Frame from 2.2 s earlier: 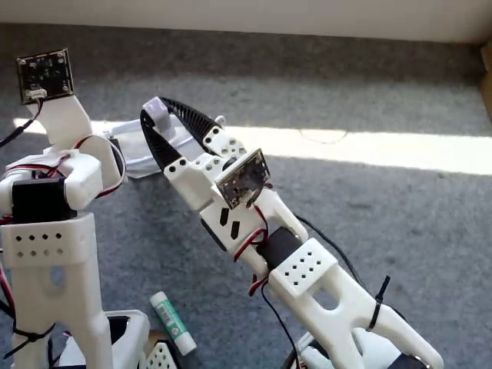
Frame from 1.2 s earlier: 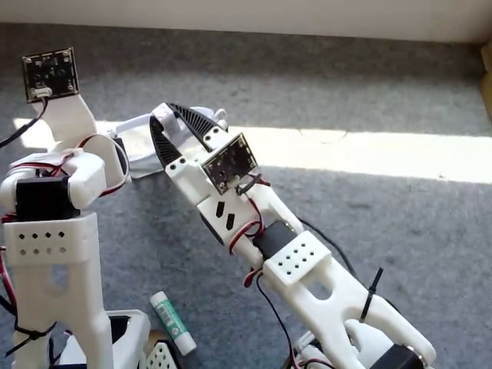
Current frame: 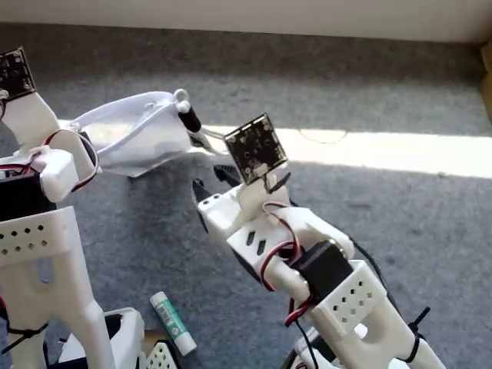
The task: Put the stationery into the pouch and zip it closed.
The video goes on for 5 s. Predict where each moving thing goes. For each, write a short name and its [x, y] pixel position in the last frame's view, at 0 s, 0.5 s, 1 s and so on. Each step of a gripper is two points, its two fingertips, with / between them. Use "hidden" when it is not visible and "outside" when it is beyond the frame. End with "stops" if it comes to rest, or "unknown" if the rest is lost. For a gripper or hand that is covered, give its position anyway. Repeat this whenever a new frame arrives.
green and white glue stick: [173, 323] [173, 323] [173, 323] [173, 323] [173, 323] [175, 319] [191, 299] [228, 277] [258, 260] stops
right gripper: [195, 179]/[214, 166] [181, 246]/[201, 231] [167, 313]/[188, 297] [162, 329]/[184, 313] [161, 330]/[182, 315] [165, 319]/[181, 311] [180, 298]/[196, 289] [217, 275]/[233, 266] [246, 257]/[262, 248] stops

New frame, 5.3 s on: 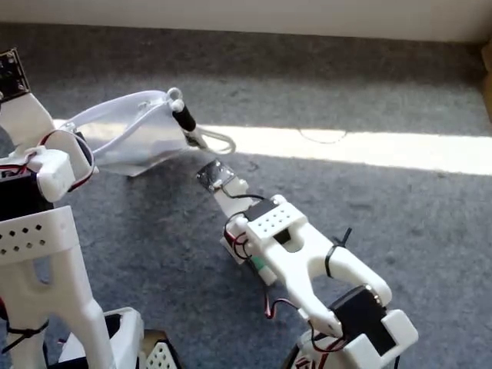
translucent zipper pouch: [129, 134] [146, 139] [158, 143] [161, 143] stops
green and white glue stick: [257, 260] [248, 236] [239, 205] [218, 168] [190, 142] [175, 121] [161, 105] [163, 113] [180, 133] [184, 143] hidden
left gripper: [71, 131]/[75, 136] [92, 131]/[97, 136] [108, 131]/[112, 136] [111, 131]/[116, 137] [111, 131]/[116, 137] [111, 131]/[116, 137] [111, 131]/[116, 137] [112, 132]/[117, 137] [116, 132]/[121, 138] [119, 133]/[124, 138] [115, 132]/[120, 138]
right gripper: [244, 254]/[260, 244] [232, 230]/[250, 220] [220, 196]/[241, 187] [198, 155]/[221, 145] [168, 130]/[192, 115] [153, 107]/[176, 92] [139, 90]/[163, 75] [140, 99]/[163, 85] [161, 125]/[183, 112] [166, 141]/[184, 121] [187, 152]/[216, 121]

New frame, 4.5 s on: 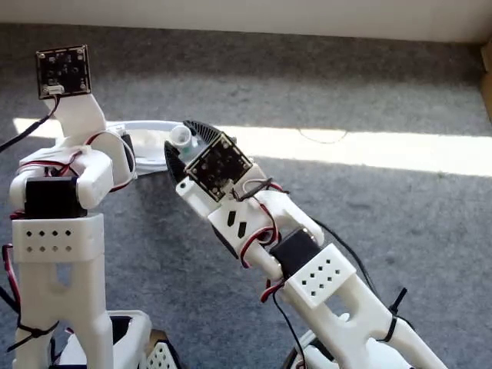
translucent zipper pouch: [167, 147] [164, 145] [163, 146] [163, 146] [163, 146] [163, 145] [163, 145] [163, 145] [163, 147] [183, 153] [214, 156]
green and white glue stick: [184, 143] hidden hidden hidden hidden hidden hidden hidden hidden hidden [220, 167]
left gripper: [119, 133]/[124, 138] [115, 132]/[120, 138] [115, 134]/[120, 139] [115, 134]/[120, 139] [115, 134]/[120, 139] [115, 134]/[120, 139] [115, 134]/[119, 139] [115, 134]/[119, 139] [120, 134]/[125, 140] [160, 133]/[166, 138] [214, 137]/[221, 143]
right gripper: [166, 141]/[184, 121] [187, 152]/[216, 121] [211, 179]/[239, 150] [214, 156]/[238, 141] [211, 155]/[236, 141] [214, 151]/[235, 139] [213, 148]/[229, 137] [212, 148]/[228, 138] [227, 164]/[241, 154] [232, 194]/[246, 183] [235, 222]/[250, 211]

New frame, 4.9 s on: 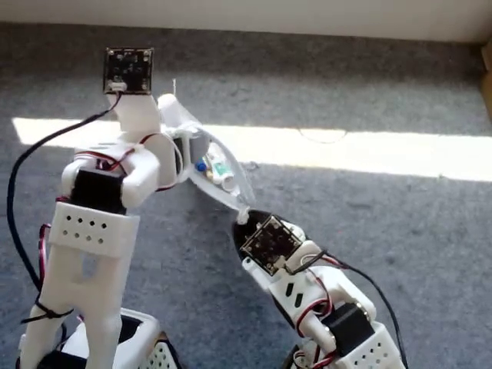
translucent zipper pouch: [203, 158] [258, 145] [281, 168] [278, 171] [278, 174] [284, 176] [288, 180] [289, 194] [289, 205] [288, 200] [284, 195]
green and white glue stick: [220, 167] hidden [248, 178] [244, 180] [243, 181] [249, 183] [254, 187] [252, 203] [250, 215] [250, 211] [254, 207]
pastel highlighter: [211, 163] hidden [252, 165] [252, 167] [252, 169] [256, 172] [258, 177] [258, 191] [258, 203] [258, 200] [261, 199]
beige pen: [205, 164] hidden [261, 161] [261, 164] [262, 166] [266, 168] [269, 172] [270, 186] [269, 197] [268, 196] [271, 192]
left gripper: [199, 131]/[206, 136] [275, 165]/[281, 169] [204, 131]/[266, 149] [176, 155]/[242, 183] [161, 176]/[227, 214] [197, 190]/[251, 233] [230, 202]/[272, 250] [248, 206]/[282, 255] [263, 210]/[288, 257] [265, 212]/[277, 245] [263, 215]/[267, 232]
right gripper: [234, 221]/[250, 210] [236, 224]/[253, 214] [236, 224]/[254, 214] [252, 222]/[269, 211] [268, 220]/[285, 208] [280, 218]/[298, 207] [288, 220]/[308, 209] [284, 239]/[304, 227] [281, 254]/[301, 241] [281, 254]/[301, 241] [287, 244]/[308, 231]

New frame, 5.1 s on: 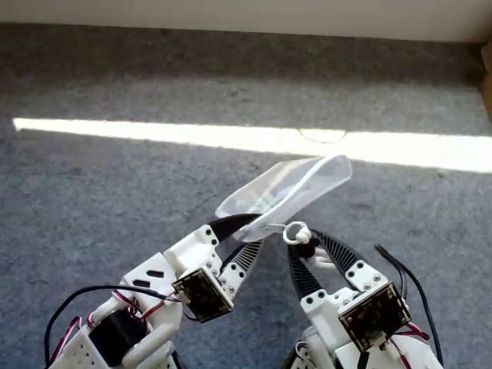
translucent zipper pouch: [283, 194] [281, 199] [277, 203] [274, 203] [272, 202] [271, 200] [269, 198] [271, 200] [207, 158] [143, 115] [153, 131]
green and white glue stick: [255, 206] [252, 209] [248, 212] [245, 212] [244, 210] [243, 208] [243, 204] [244, 206] hidden hidden hidden
pastel highlighter: [262, 199] [259, 203] [254, 205] [252, 205] [251, 203] [250, 201] [249, 199] [251, 201] hidden hidden hidden
beige pen: [271, 191] [268, 195] [264, 198] [262, 198] [261, 196] [260, 194] [260, 192] [261, 194] hidden hidden hidden
left gripper: [262, 215]/[264, 230] [262, 219]/[264, 233] [258, 223]/[260, 236] [255, 223]/[257, 235] [252, 220]/[255, 233] [250, 218]/[254, 230] [247, 213]/[251, 226] [248, 214]/[252, 227] [187, 182]/[195, 191] [125, 151]/[138, 155] [138, 154]/[159, 162]
right gripper: [289, 241]/[310, 229] [297, 226]/[316, 214] [311, 213]/[331, 202] [327, 202]/[347, 194] [340, 194]/[361, 188] [354, 187]/[375, 181] [372, 176]/[394, 173] [380, 178]/[406, 174] [376, 180]/[422, 180] [373, 181]/[439, 187] [373, 180]/[439, 187]

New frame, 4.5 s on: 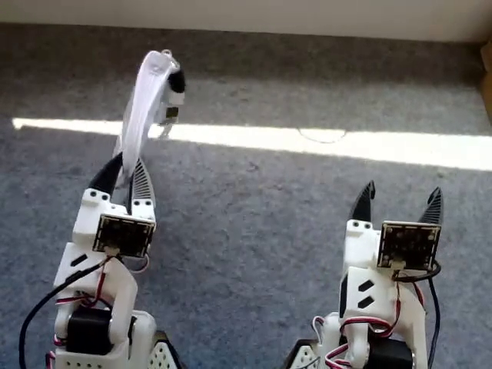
translucent zipper pouch: [143, 115] [153, 131] [163, 147] [173, 171] [183, 215] stops
green and white glue stick: hidden hidden hidden [174, 177] [187, 224] [185, 233] stops
pastel highlighter: hidden hidden hidden [158, 168] [170, 204] stops
beige pen: hidden hidden hidden [165, 158] [181, 194] stops
left gripper: [125, 151]/[138, 155] [138, 154]/[159, 162] [152, 157]/[180, 170] [160, 163]/[196, 178] [151, 175]/[186, 183] [149, 184]/[153, 184] [158, 197]/[162, 197] [148, 221]/[153, 221] [140, 237]/[145, 237] [141, 251]/[145, 251] [141, 251]/[145, 251]
right gripper: [373, 181]/[439, 187] [373, 180]/[439, 187] [373, 180]/[439, 186] [374, 179]/[439, 186] [374, 177]/[430, 182] [367, 180]/[382, 181] [345, 207]/[356, 209] [334, 233]/[340, 234] [337, 260]/[342, 261] stops

